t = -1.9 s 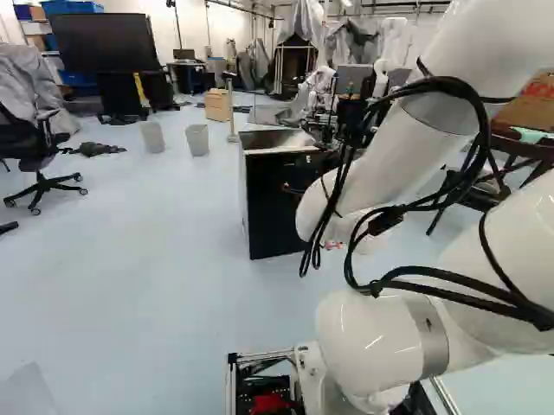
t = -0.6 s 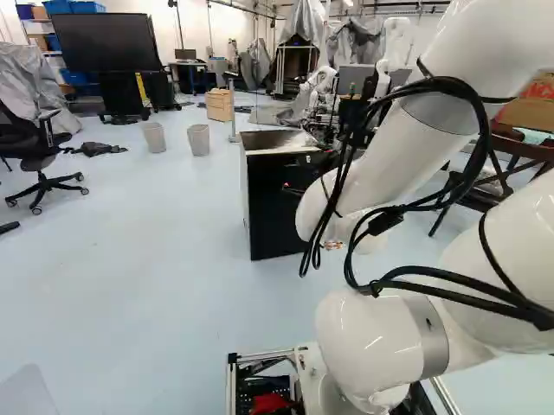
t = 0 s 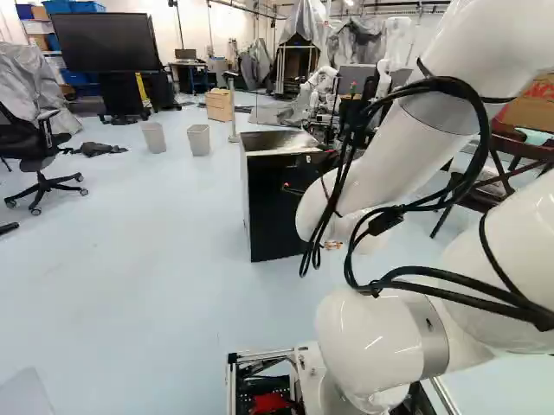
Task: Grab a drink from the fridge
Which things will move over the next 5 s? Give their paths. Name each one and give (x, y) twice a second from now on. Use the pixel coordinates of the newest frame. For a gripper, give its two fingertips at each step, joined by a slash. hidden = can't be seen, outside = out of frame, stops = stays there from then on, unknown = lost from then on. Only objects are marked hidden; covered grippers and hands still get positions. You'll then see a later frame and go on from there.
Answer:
black mini fridge door: (288, 205) (288, 206) (290, 211) (294, 213) (301, 215) (307, 217) (313, 220) (318, 222) stops
robot's right gripper: (286, 186)/(324, 185) (286, 186)/(324, 185) (286, 186)/(324, 185) (286, 186)/(324, 185) (286, 186)/(324, 185) (286, 186)/(324, 185) (286, 186)/(324, 185) (286, 186)/(324, 185) (286, 186)/(324, 185) (280, 186)/(317, 185) (273, 188)/(310, 188)

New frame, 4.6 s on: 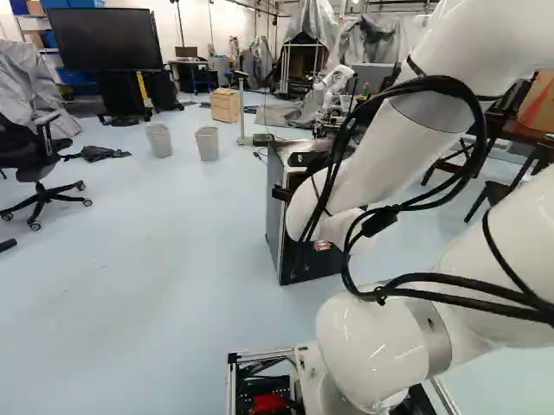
robot's right gripper: (278, 186)/(316, 185) (271, 188)/(308, 189) (265, 191)/(301, 192) (259, 193)/(294, 195) (256, 190)/(289, 193) (256, 180)/(288, 186) (267, 178)/(299, 187) (271, 178)/(302, 188) (271, 176)/(301, 188) (273, 176)/(302, 188) (276, 176)/(304, 190)

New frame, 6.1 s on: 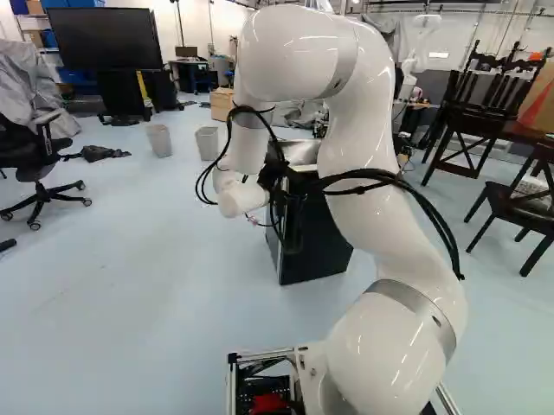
robot's right gripper: (280, 177)/(306, 195) (280, 176)/(305, 194) (282, 177)/(306, 196) (282, 178)/(307, 194) (281, 179)/(308, 193) (282, 179)/(308, 193) (284, 179)/(310, 193) (286, 179)/(312, 193) (289, 179)/(315, 194) (290, 180)/(316, 195) (292, 183)/(318, 198)

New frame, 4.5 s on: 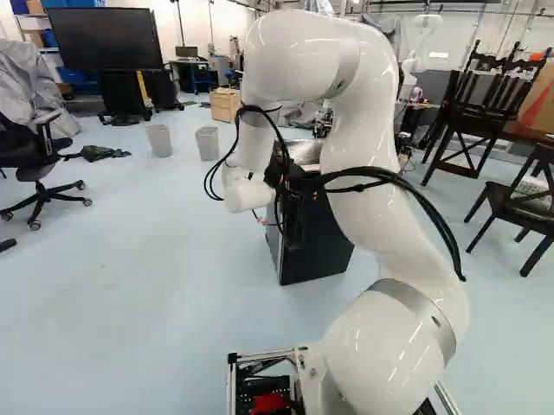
black mini fridge door: (319, 222) (321, 227) (324, 231) (327, 234) (329, 237) (332, 239) (334, 240) (334, 241) (337, 243) (345, 246) (353, 248)
robot's right gripper: (290, 180)/(316, 195) (292, 183)/(318, 198) (295, 186)/(321, 202) (298, 188)/(325, 205) (304, 191)/(331, 208) (311, 193)/(338, 211) (319, 196)/(347, 216) (329, 199)/(356, 220) (340, 202)/(366, 225) (351, 206)/(377, 231) (365, 211)/(389, 238)

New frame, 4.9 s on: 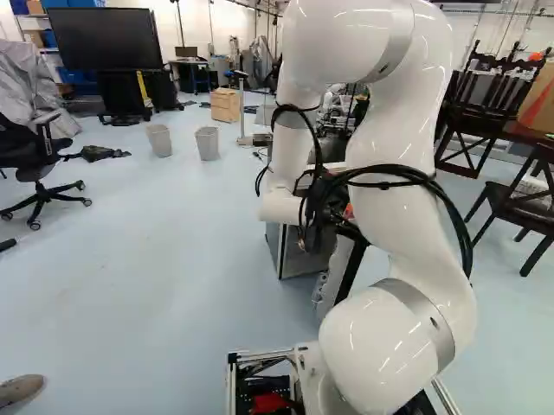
black mini fridge door: (351, 247) (359, 249) (368, 250) (376, 251) (382, 251) (388, 251) (393, 251) stops
robot's right gripper: (362, 210)/(386, 236) (376, 215)/(398, 244) (388, 215)/(406, 245) (400, 214)/(413, 245) (409, 217)/(417, 248) (421, 217)/(425, 248) (434, 217)/(434, 247) (443, 218)/(440, 247) (443, 217)/(448, 247) (436, 209)/(456, 239) (425, 202)/(457, 229)

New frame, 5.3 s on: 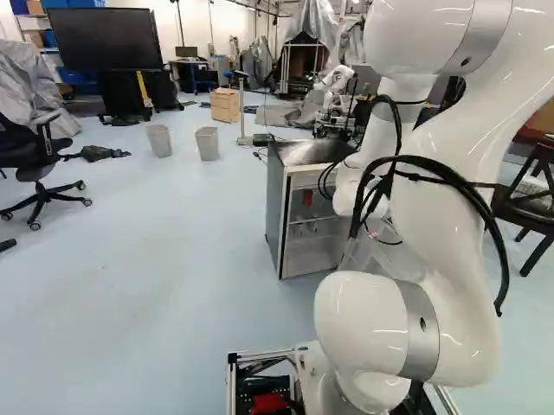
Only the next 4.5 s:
robot's right gripper: (420, 198)/(456, 223) (405, 190)/(444, 209) (384, 181)/(423, 193) (361, 182)/(398, 189) (339, 186)/(374, 189) (320, 194)/(351, 192) (312, 202)/(342, 198) (311, 208)/(340, 205) (310, 214)/(338, 212) (308, 219)/(336, 216)

